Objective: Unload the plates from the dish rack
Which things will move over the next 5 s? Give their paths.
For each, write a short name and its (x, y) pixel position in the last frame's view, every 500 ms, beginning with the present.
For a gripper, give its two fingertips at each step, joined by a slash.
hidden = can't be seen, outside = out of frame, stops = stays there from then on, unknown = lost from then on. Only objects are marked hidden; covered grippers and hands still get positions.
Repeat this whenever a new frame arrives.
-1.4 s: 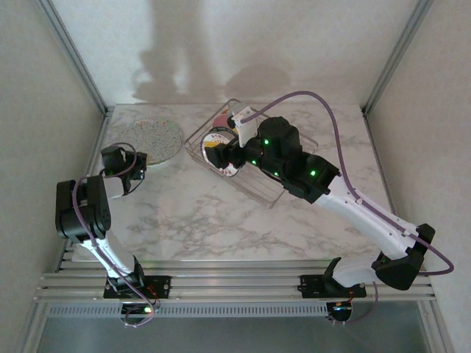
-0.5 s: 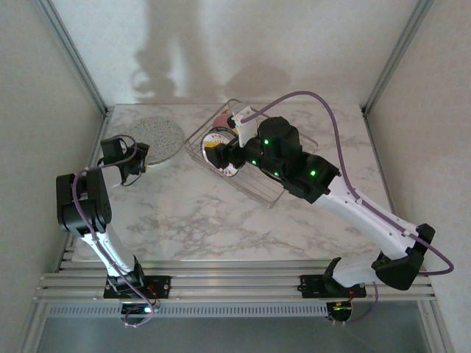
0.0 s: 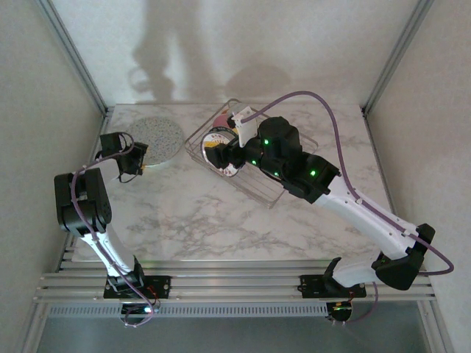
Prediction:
orange plate: (240, 132) (240, 132) (240, 132) (240, 132) (240, 132) (240, 132) (240, 132) (239, 132) (240, 133) (247, 121) (257, 101)
robot's left gripper: (144, 164)/(147, 150) (141, 168)/(144, 152) (152, 138)/(157, 121) (182, 135)/(188, 122) (191, 145)/(199, 134) stops
robot's right gripper: (207, 144)/(230, 127) (218, 139)/(242, 122) (270, 122)/(288, 116) (258, 123)/(269, 117) (254, 125)/(263, 119) (252, 124)/(260, 119) (251, 122)/(258, 117) (247, 126)/(253, 122) (254, 122)/(256, 121) (252, 115)/(254, 113) (261, 99)/(263, 97)

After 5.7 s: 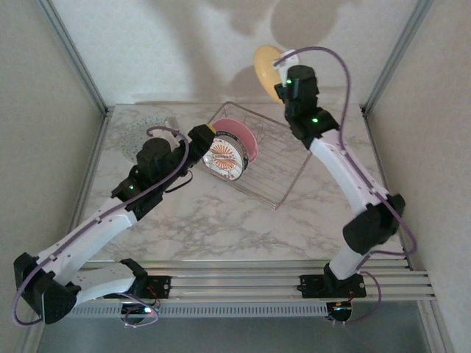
orange plate: (272, 74) (276, 86) (263, 99) (254, 100) (175, 134) (172, 173) (172, 196) stops
robot's left gripper: (204, 140)/(213, 129) (236, 127)/(246, 116) (244, 122)/(250, 117) (236, 120)/(237, 119) (166, 157)/(167, 155) (159, 209)/(160, 208) (164, 216)/(165, 214) (166, 218)/(168, 212) (160, 226)/(166, 208) (148, 204)/(153, 184) (156, 137)/(166, 121)
robot's right gripper: (296, 72)/(298, 71) (303, 89)/(306, 89) (290, 102)/(292, 103) (280, 103)/(295, 105) (248, 135)/(267, 120) (232, 167)/(245, 144) (228, 172)/(240, 148) (226, 173)/(239, 148) (229, 158)/(246, 137) (240, 128)/(259, 114) (241, 131)/(255, 120)

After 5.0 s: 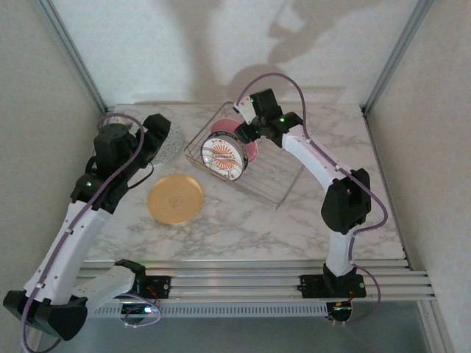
pink plate: (234, 141) (234, 141) (233, 141) (232, 139) (230, 138) (245, 110) (258, 89) (265, 94) (254, 101) (256, 101) (207, 115)
robot's left gripper: (157, 137)/(166, 120) (177, 130)/(188, 117) (181, 129)/(191, 116) (182, 128)/(192, 115) (182, 128)/(192, 115) (184, 129)/(194, 117) (196, 128)/(206, 116) (232, 127)/(246, 118) (238, 129)/(244, 125) (233, 125)/(234, 125) (190, 141)/(190, 141)
robot's right gripper: (241, 131)/(254, 120) (241, 130)/(253, 120) (243, 131)/(251, 124) (243, 128)/(246, 126) (240, 125)/(242, 123) (248, 108)/(250, 106) (287, 79)/(290, 77) (295, 91)/(299, 91) (278, 101)/(281, 101) (271, 104)/(287, 104) (265, 115)/(285, 107)

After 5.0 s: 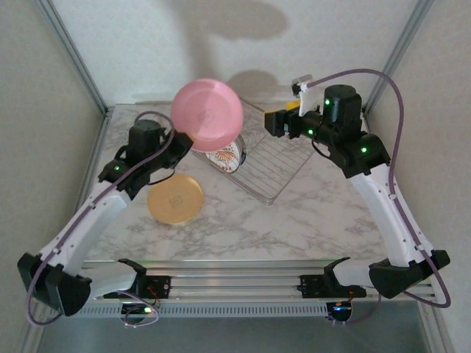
pink plate: (207, 115) (185, 169) (175, 194) (176, 197) stops
robot's left gripper: (191, 140)/(191, 140) (168, 207)/(168, 207) (166, 216)/(166, 215) (166, 219)/(167, 217) (165, 222)/(168, 209) (159, 213)/(163, 196) (164, 167)/(170, 152) (194, 130)/(205, 121) (198, 129)/(209, 121) stops
robot's right gripper: (265, 114)/(285, 107) (235, 173)/(248, 151) (231, 177)/(243, 154) (231, 177)/(242, 154) (231, 171)/(245, 149) (232, 151)/(250, 134) (244, 134)/(258, 128) (239, 138)/(248, 134) (237, 139)/(244, 135) (237, 139)/(243, 137) (237, 139)/(239, 138)

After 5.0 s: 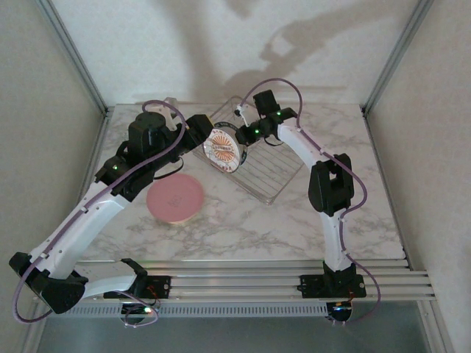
white plate with green lettered rim: (228, 144) (230, 143) (238, 117) (251, 106) (263, 94) (264, 93) (242, 114) (209, 144) (176, 175) (168, 199) (171, 199)
robot's left gripper: (199, 129)/(211, 121) (199, 132)/(211, 124) (197, 130)/(209, 122) (209, 129)/(221, 120) (236, 127)/(246, 117) (243, 123)/(251, 115) (247, 113)/(247, 113) (210, 127)/(210, 127) (167, 193)/(167, 192) (162, 215)/(162, 214) (166, 214)/(166, 213)
robot's right gripper: (237, 139)/(239, 138) (239, 136)/(241, 135) (249, 112)/(251, 111) (286, 94)/(288, 94) (295, 97)/(297, 98) (283, 101)/(283, 102) (281, 103)/(282, 105) (270, 105)/(283, 109) (240, 150)/(254, 136) (236, 164)/(249, 148) (232, 174)/(244, 157)

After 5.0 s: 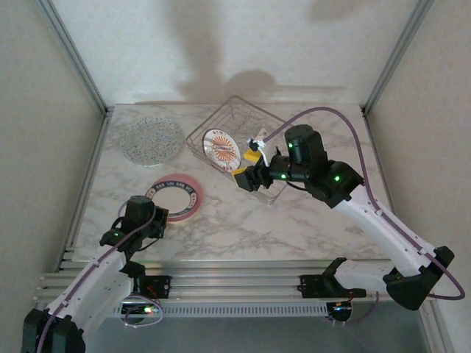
white plate with orange sunburst: (222, 151) (222, 151) (222, 151) (222, 151) (222, 151) (222, 151) (222, 151) (222, 151) (221, 151) (222, 147) (223, 138)
robot's left gripper: (166, 214)/(166, 213) (169, 213)/(169, 211) (168, 217)/(169, 206) (166, 218)/(168, 206) (163, 213)/(165, 201) (171, 149)/(176, 139) (182, 131)/(189, 124) (180, 134)/(188, 126) (177, 136)/(185, 128) stops
robot's right gripper: (233, 174)/(244, 157) (230, 174)/(242, 158) (230, 173)/(242, 157) (229, 171)/(241, 156) (227, 165)/(241, 150) (237, 135)/(254, 127) (227, 143)/(241, 136) (226, 147)/(237, 141) (225, 145)/(230, 142) (227, 143)/(228, 142) (234, 123)/(236, 122)

